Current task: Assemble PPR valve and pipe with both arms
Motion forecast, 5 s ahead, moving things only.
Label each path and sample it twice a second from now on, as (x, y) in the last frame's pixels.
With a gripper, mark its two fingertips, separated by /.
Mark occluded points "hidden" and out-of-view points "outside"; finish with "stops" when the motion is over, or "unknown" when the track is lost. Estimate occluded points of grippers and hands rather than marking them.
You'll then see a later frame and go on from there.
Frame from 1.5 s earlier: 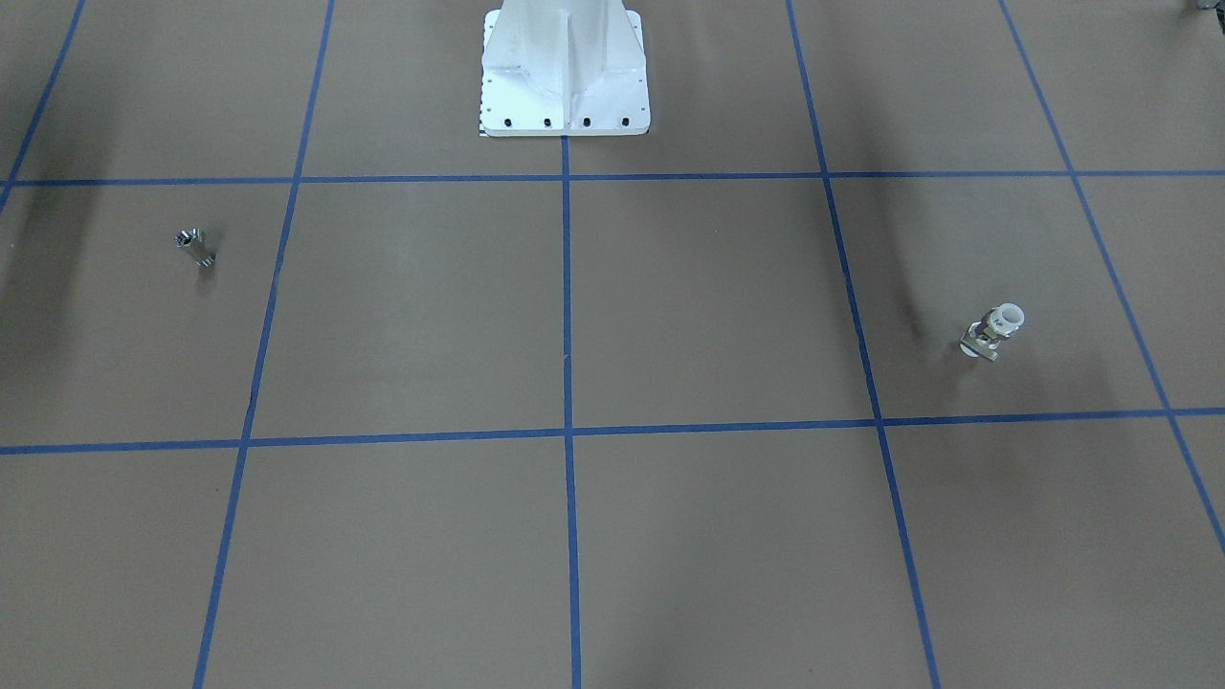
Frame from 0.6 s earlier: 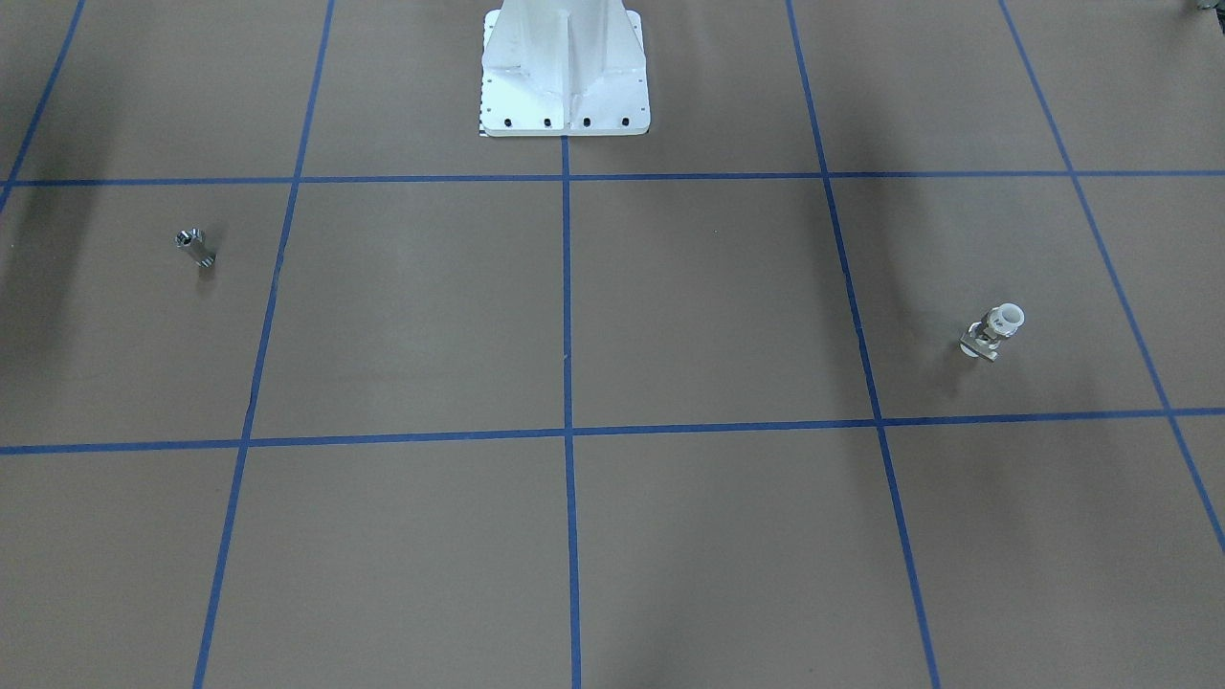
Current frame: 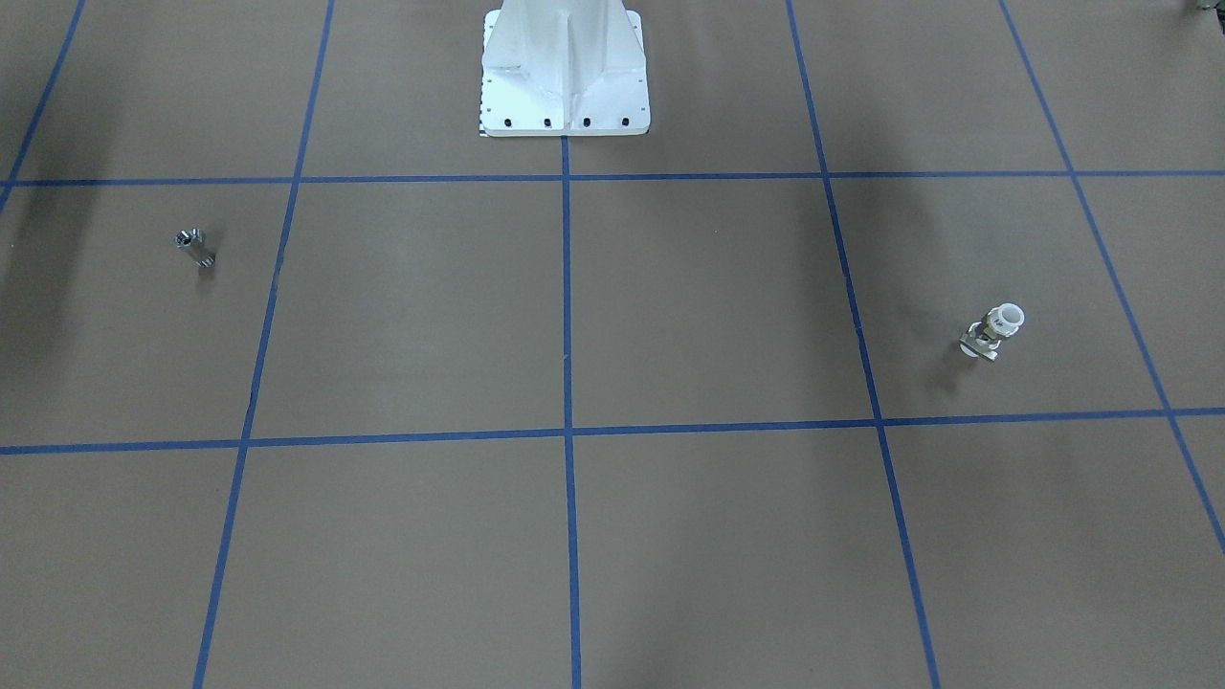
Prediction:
white PPR valve: (992, 333) (992, 333) (992, 333) (992, 333) (992, 333) (992, 333) (992, 333) (992, 333) (944, 331) (860, 326) (776, 322)
robot's left gripper: outside outside (1203, 300)/(1126, 274) (1114, 310)/(1043, 295) (1059, 318)/(989, 306) (1042, 322)/(974, 311) (1028, 335)/(960, 323) (1017, 336)/(968, 327) (1004, 331)/(972, 325) (973, 339)/(939, 333) (842, 331)/(810, 328)

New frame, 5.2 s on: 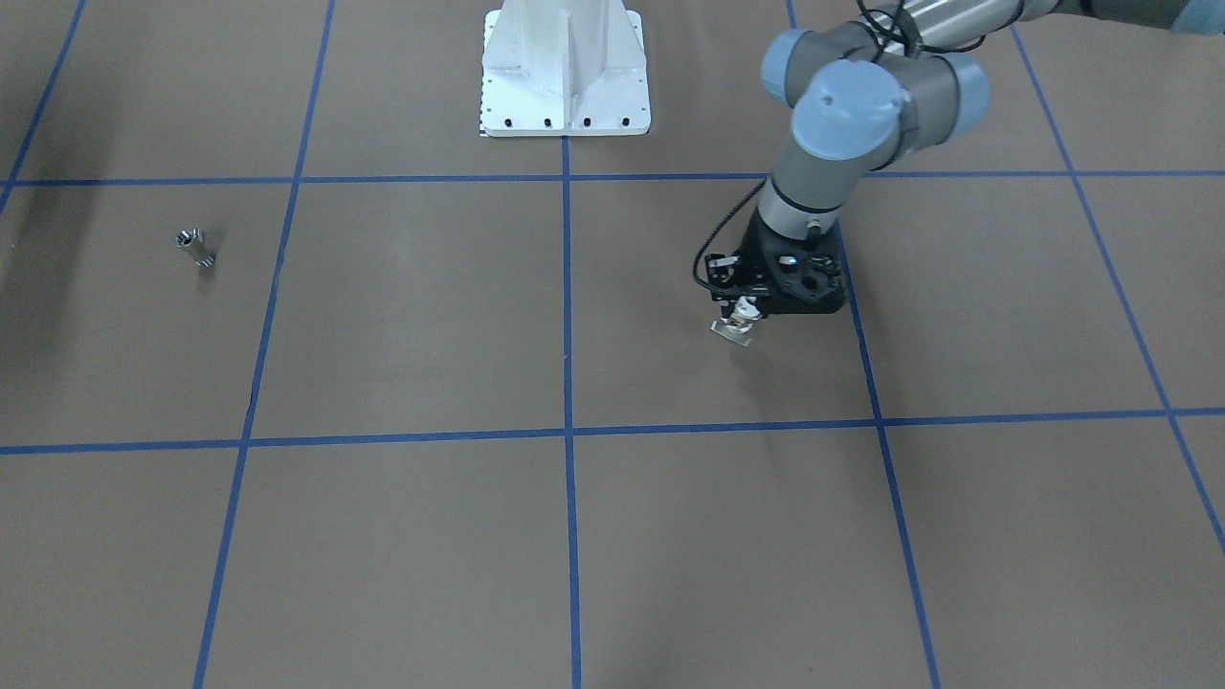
white PPR valve: (737, 320) (678, 323) (619, 327) (561, 331) stops
robot's left gripper: (764, 318)/(731, 318) (632, 323)/(600, 329) (587, 333)/(555, 341) (583, 330)/(550, 337) (596, 319)/(529, 331) (647, 296)/(574, 300) (834, 248)/(752, 242) (1090, 261)/(996, 244) outside/(1202, 237) outside outside
robot's right gripper: outside outside outside outside outside outside outside outside outside outside (21, 234)/outside

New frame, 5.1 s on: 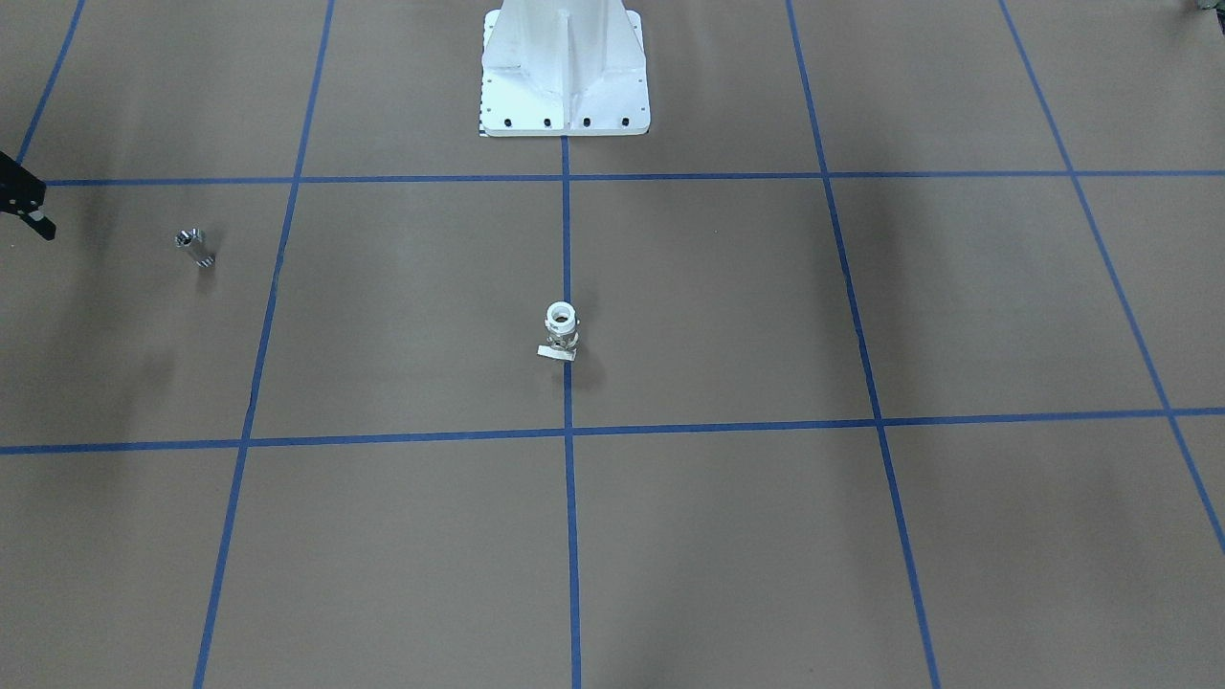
small metal pipe fitting: (195, 247) (195, 247) (195, 247) (195, 247) (195, 247) (197, 249) (203, 257) (244, 266) (338, 277) (433, 288) (521, 286)
robot's right gripper: (45, 236)/outside (139, 251)/(64, 265) (200, 247)/(130, 259) (217, 242)/(161, 253) (215, 243)/(168, 252) (206, 243)/(172, 250) (203, 247)/(181, 252) (235, 276)/(212, 280) (330, 300)/(305, 303) (441, 288)/(415, 289) (535, 281)/(510, 281)

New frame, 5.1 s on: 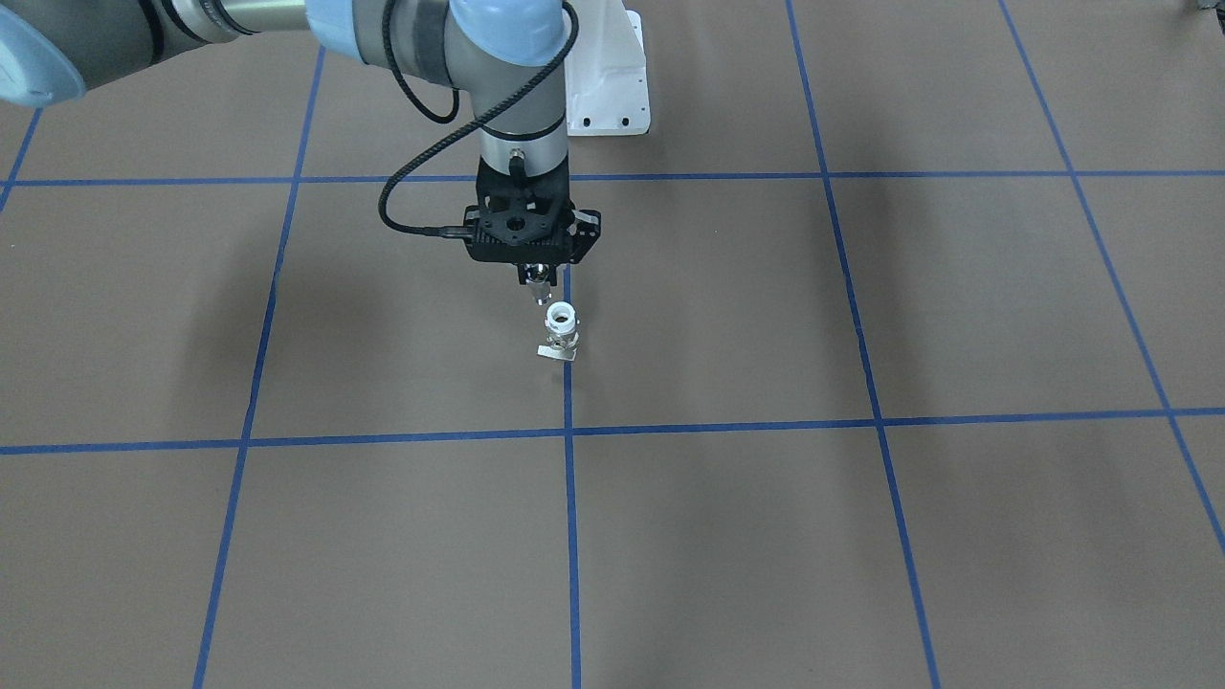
small metal pipe fitting: (538, 285) (545, 289) (553, 293) (561, 297) (560, 299) (558, 302) stops
robot's right gripper: (549, 284)/(524, 283) (577, 294)/(552, 292) (571, 301)/(547, 299) (573, 299)/(549, 297) (573, 298)/(549, 297) (571, 300)/(547, 298) (566, 305)/(542, 303) (569, 306)/(545, 305) (581, 307)/(535, 305) (592, 309)/(515, 308) (499, 344)/(410, 351)

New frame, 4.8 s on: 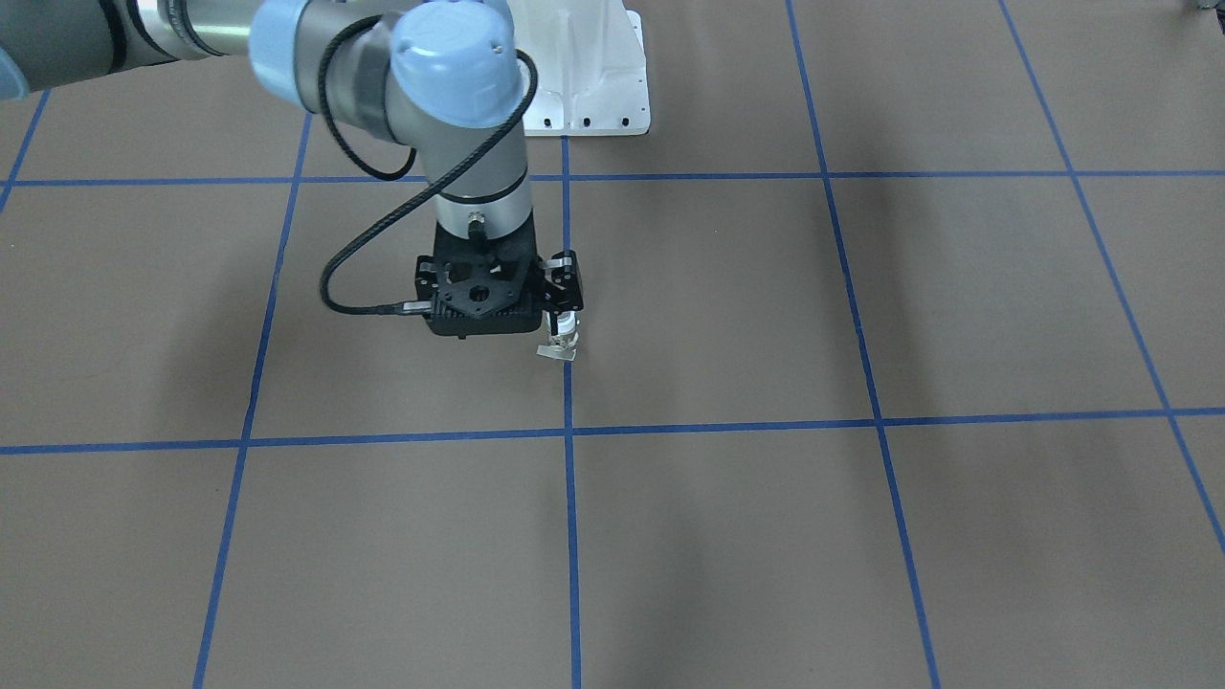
robot's right gripper: (554, 329)/(470, 332) (333, 348)/(237, 367) (69, 344)/outside outside outside outside outside stops

